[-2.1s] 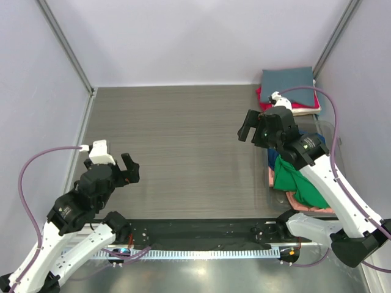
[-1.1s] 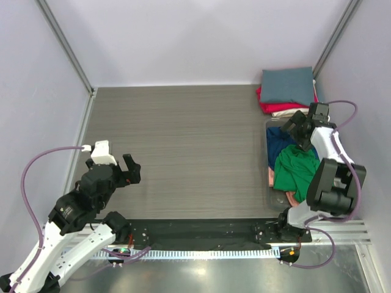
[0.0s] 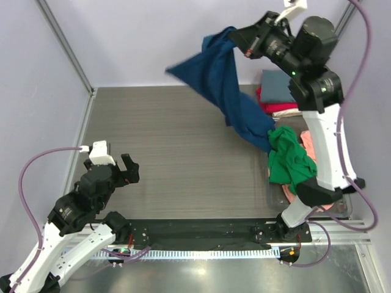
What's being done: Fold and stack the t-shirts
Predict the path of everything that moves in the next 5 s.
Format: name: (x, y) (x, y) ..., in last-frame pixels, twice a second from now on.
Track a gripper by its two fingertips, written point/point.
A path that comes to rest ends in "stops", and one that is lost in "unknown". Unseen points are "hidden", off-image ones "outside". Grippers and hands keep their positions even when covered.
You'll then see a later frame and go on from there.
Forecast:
blue t-shirt with cartoon print: (227, 90) (226, 138) (225, 145) (198, 141) (165, 138) (165, 138) (166, 136) (174, 122) (177, 128) (180, 150) (179, 152)
robot's left gripper: (114, 167)/(138, 164) (113, 167)/(137, 163) (113, 167)/(137, 163) (111, 167)/(135, 163) (115, 166)/(138, 163) (142, 171)/(164, 170) (159, 163)/(160, 163) (136, 120)/(137, 120) (88, 102)/(88, 102) (114, 148)/(115, 148) (120, 153)/(120, 153)
robot's right gripper: (228, 34)/(229, 34) (210, 149)/(228, 149) (225, 150)/(238, 149) (167, 132)/(174, 130) (196, 142)/(215, 141) (205, 145)/(222, 146) (205, 146)/(210, 146) (219, 119)/(219, 119) (252, 64)/(252, 64) (232, 133)/(247, 139) (221, 154)/(234, 156)

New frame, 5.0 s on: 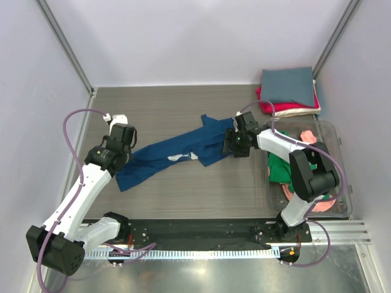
blue t-shirt with cartoon print: (179, 152) (178, 152) (177, 152) (186, 147) (209, 170) (193, 171) (189, 166) stops
robot's left gripper: (120, 153)/(120, 153) (122, 153)/(122, 153) (121, 150)/(121, 150) (73, 122)/(73, 122) (48, 121)/(48, 121) (118, 102)/(119, 101) (112, 122)/(130, 117) (121, 158)/(140, 153) (117, 162)/(136, 157) stops
robot's right gripper: (222, 153)/(234, 156) (225, 150)/(233, 150) (230, 145)/(230, 145) (290, 99)/(290, 99) (343, 96)/(343, 96) (224, 70)/(239, 74) (221, 102)/(237, 107) (209, 108)/(221, 111) (205, 112)/(214, 115) (200, 104)/(201, 105) (200, 101)/(212, 107)

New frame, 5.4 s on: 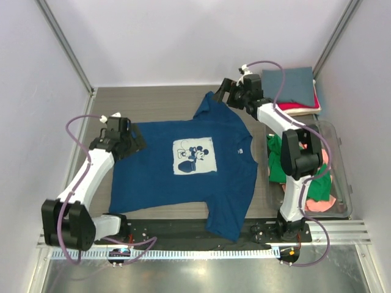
blue t-shirt with cartoon print: (188, 165) (188, 165) (188, 165) (188, 165) (188, 165) (189, 158) (189, 142) stops
robot's left gripper: (126, 154)/(144, 145) (124, 150)/(142, 142) (119, 160)/(139, 155) (120, 161)/(139, 154) (122, 156)/(139, 146) (127, 150)/(141, 140) (131, 125)/(142, 116) (116, 135)/(129, 123) (116, 183)/(125, 169) (117, 179)/(123, 168) (120, 171)/(120, 171)
robot's right gripper: (213, 98)/(228, 103) (197, 102)/(211, 106) (177, 99)/(189, 104) (183, 87)/(194, 93) (210, 114)/(227, 117) (213, 118)/(230, 121) (220, 98)/(235, 104) (226, 100)/(242, 107) (235, 147)/(253, 155) (228, 176)/(247, 182) (218, 197)/(233, 201)

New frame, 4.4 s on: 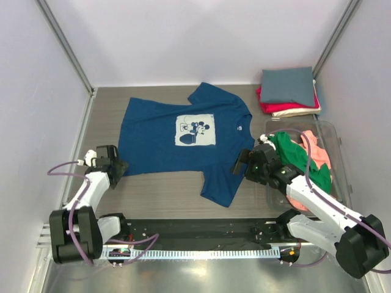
blue t-shirt with cartoon print: (189, 140) (189, 140) (188, 138) (188, 133) (187, 127) (187, 124) (187, 124) (187, 124) (186, 124) (183, 128) (187, 148)
robot's left gripper: (116, 181)/(123, 168) (120, 171)/(120, 171) (117, 165)/(117, 165) (115, 149)/(115, 149) (120, 135)/(120, 135) (120, 131)/(122, 129) (115, 149)/(126, 136) (120, 158)/(129, 145) (125, 145)/(125, 145) (113, 154)/(113, 154) (112, 180)/(117, 170)
robot's right gripper: (231, 171)/(249, 177) (219, 197)/(237, 201) (229, 201)/(229, 201) (239, 148)/(239, 148) (238, 118)/(238, 118) (235, 106)/(239, 107) (239, 128)/(257, 134) (234, 140)/(249, 147) (242, 147)/(242, 147) (247, 153)/(247, 153) (245, 171)/(258, 176)

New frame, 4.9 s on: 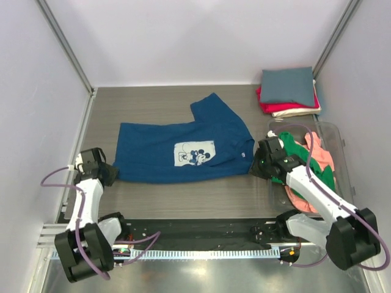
blue t-shirt with cartoon print: (187, 147) (186, 150) (186, 151) (186, 151) (186, 151) (186, 151) (186, 151) (186, 151) (186, 151) (186, 154) (185, 160)
robot's left gripper: (114, 178)/(117, 172) (106, 159)/(117, 143) (113, 165)/(128, 152) (117, 165)/(132, 153) (112, 160)/(126, 148) (115, 124)/(124, 115) (120, 127)/(128, 119) (126, 123)/(126, 123) (125, 120)/(125, 120) (122, 129)/(122, 129) (120, 133)/(120, 133)
robot's right gripper: (248, 171)/(254, 174) (233, 126)/(251, 131) (214, 93)/(229, 94) (206, 92)/(219, 93) (209, 95)/(211, 95) (209, 97)/(210, 97) (208, 98)/(209, 99) (209, 99)/(209, 99) (212, 99)/(212, 99) (221, 115)/(222, 115) (231, 133)/(231, 133)

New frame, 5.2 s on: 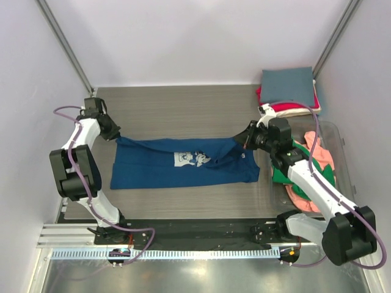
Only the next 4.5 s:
blue t-shirt with cartoon print: (185, 162) (185, 164) (184, 164) (183, 162) (183, 151) (193, 156) (194, 153) (195, 150) stops
robot's left gripper: (119, 136)/(119, 135) (105, 148)/(117, 139) (127, 147)/(140, 141) (133, 161)/(145, 155) (169, 185)/(181, 178) (190, 206)/(203, 198) (171, 191)/(187, 185) (161, 195)/(177, 191) (162, 199)/(177, 195) (164, 204)/(177, 200)
robot's right gripper: (235, 137)/(235, 137) (239, 160)/(252, 165) (225, 160)/(239, 165) (216, 150)/(231, 154) (191, 108)/(204, 111) (180, 107)/(192, 108) (190, 98)/(202, 103) (197, 85)/(212, 90) (216, 195)/(232, 195) (212, 204)/(222, 205)

